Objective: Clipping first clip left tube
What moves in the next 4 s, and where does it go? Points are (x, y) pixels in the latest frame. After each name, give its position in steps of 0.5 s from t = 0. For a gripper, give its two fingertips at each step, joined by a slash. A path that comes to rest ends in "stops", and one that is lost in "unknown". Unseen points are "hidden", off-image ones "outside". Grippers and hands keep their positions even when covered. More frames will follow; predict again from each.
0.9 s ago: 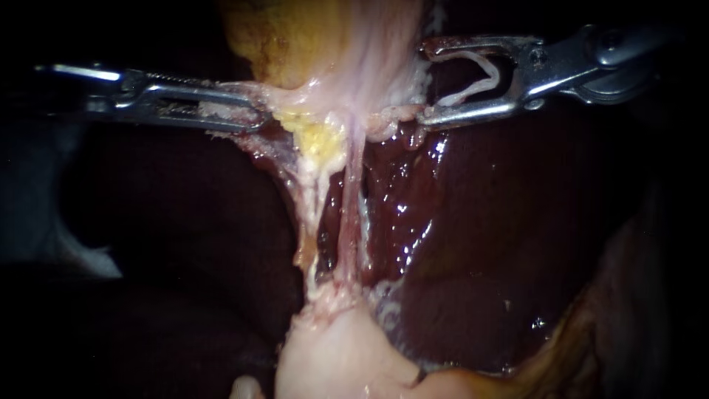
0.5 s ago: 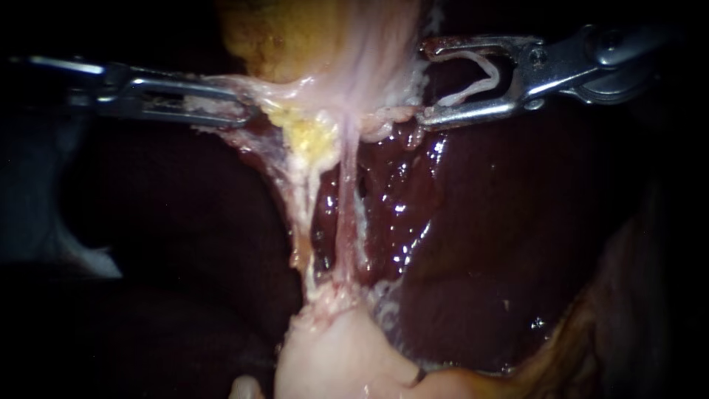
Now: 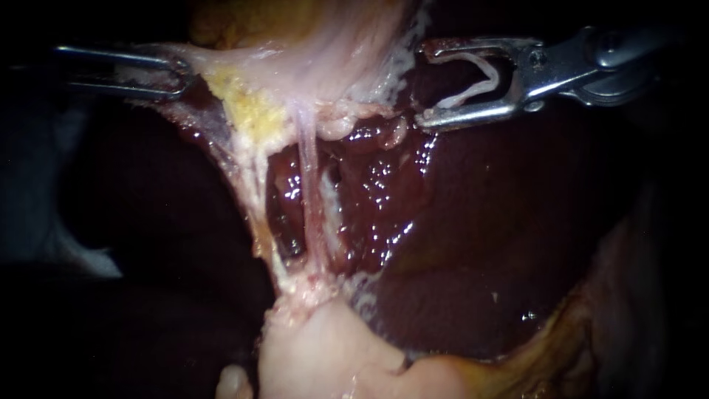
white surgical clip: (470, 79) (417, 145) (364, 212) (316, 269) (284, 292) (261, 303) (247, 311) (234, 324) (227, 323)
pale cystic duct tube: (259, 219) (259, 219) (258, 219) (257, 220) (252, 223) (244, 227) (240, 232) (235, 240) (232, 244)
pink cystic artery tube: (311, 195) (311, 195) (311, 195) (309, 195) (303, 197) (293, 199) (289, 202) (290, 205) (287, 207)
right gripper: (421, 49)/(418, 123) (370, 116)/(368, 188) (320, 183)/(318, 254) (272, 241)/(272, 310) (238, 266)/(243, 332) (214, 279)/(219, 342) (202, 289)/(203, 351) (191, 306)/(192, 360) (186, 320)/(184, 334)

